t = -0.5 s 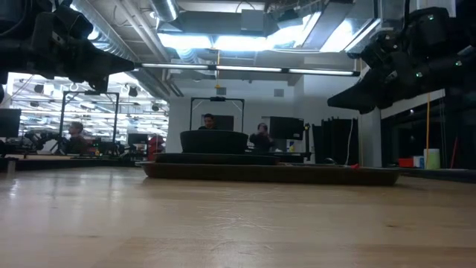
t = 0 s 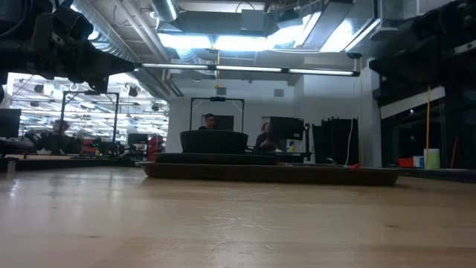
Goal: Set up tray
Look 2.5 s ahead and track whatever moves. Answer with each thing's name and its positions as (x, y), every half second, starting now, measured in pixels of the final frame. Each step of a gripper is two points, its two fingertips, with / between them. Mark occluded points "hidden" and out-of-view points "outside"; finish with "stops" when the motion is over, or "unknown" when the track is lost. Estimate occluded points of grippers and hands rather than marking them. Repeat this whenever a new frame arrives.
robot's right gripper: (373, 62)/(370, 63) (396, 46)/(392, 48) (400, 49)/(396, 51) stops

